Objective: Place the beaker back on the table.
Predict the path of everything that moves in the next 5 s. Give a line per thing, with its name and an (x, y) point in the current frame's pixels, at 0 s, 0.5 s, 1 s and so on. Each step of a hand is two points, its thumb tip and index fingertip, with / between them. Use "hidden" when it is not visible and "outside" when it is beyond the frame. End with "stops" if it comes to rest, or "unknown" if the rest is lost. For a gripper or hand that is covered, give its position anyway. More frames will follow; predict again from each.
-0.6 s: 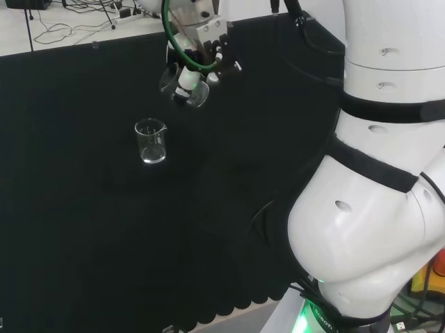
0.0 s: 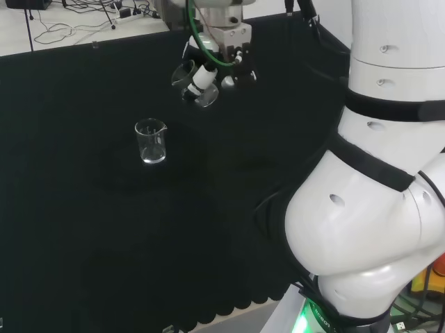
clear glass beaker: (195, 84) (205, 88) (215, 93) (225, 97) (227, 103) (226, 106) (218, 110) (219, 111) (222, 111) (224, 112) (227, 112)
five-fingered robot hand: (187, 97)/(185, 65) (196, 99)/(195, 71) (205, 102)/(206, 76) (214, 104)/(216, 81) (216, 110)/(219, 87) (215, 114)/(218, 91) (207, 117)/(210, 94) (208, 119)/(211, 96) (211, 120)/(213, 96) (215, 121)/(215, 95) (218, 122)/(218, 95)

